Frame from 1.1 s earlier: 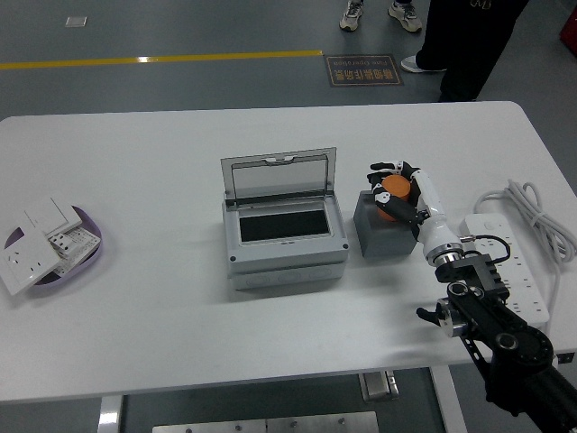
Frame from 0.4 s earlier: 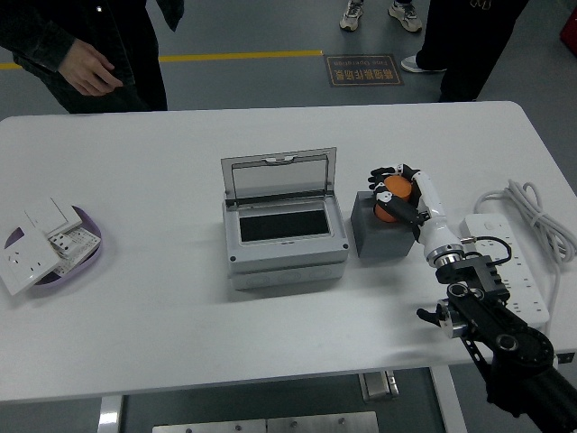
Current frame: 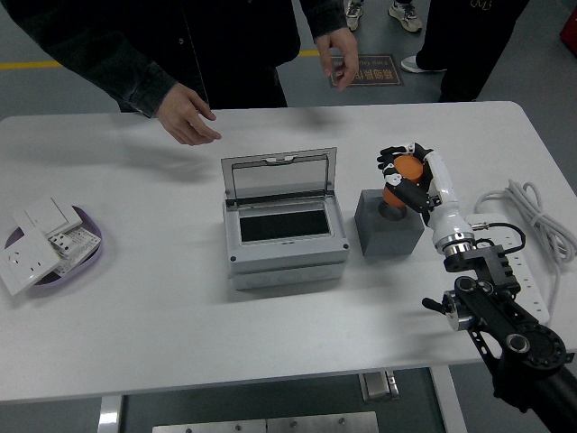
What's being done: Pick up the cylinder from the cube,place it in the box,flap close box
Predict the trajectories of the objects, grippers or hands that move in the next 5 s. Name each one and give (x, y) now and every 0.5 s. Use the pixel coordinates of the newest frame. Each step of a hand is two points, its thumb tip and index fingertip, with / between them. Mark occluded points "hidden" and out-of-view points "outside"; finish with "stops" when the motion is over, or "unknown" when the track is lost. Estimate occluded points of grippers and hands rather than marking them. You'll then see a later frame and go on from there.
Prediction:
orange cylinder: (403, 181) (340, 179) (292, 207) (296, 210) (296, 215) hidden hidden hidden hidden hidden hidden
transparent box lid: (279, 176) (280, 177) (281, 179) (282, 180) (282, 180) (282, 180) (281, 179) (282, 181) (285, 198) (291, 241) (291, 241)
five-fingered robot hand: (387, 171)/(381, 152) (315, 175)/(306, 159) (257, 211)/(248, 196) (269, 221)/(260, 207) (269, 229)/(253, 202) (261, 233)/(248, 205) (263, 183)/(257, 158) (285, 158)/(281, 130) (285, 191)/(277, 167) (288, 207)/(282, 185) (366, 164)/(360, 140)
human hand on the left: (215, 118)/(220, 137) (247, 157)/(225, 203) (252, 157)/(226, 200) (252, 157)/(227, 199) (252, 157)/(227, 199) (252, 157)/(227, 199) (252, 157)/(226, 200) (252, 159)/(225, 201) (251, 161)/(224, 201) (203, 139)/(185, 179) (41, 67)/(43, 96)
human hand on the right: (328, 75)/(340, 89) (307, 153)/(334, 189) (308, 153)/(340, 196) (310, 154)/(341, 196) (310, 154)/(340, 198) (310, 154)/(340, 198) (310, 154)/(340, 198) (310, 154)/(341, 198) (312, 157)/(347, 194) (280, 155)/(314, 176) (129, 109)/(136, 125)

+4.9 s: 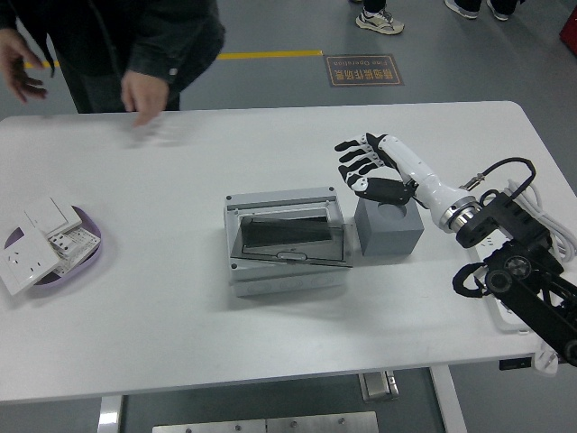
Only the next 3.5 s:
five-fingered robot hand: (342, 169)/(335, 148) (463, 144)/(461, 108) (544, 128)/(546, 96) (530, 129)/(536, 94) (507, 129)/(513, 97) (496, 134)/(502, 99) (498, 133)/(503, 98) (501, 133)/(506, 97)

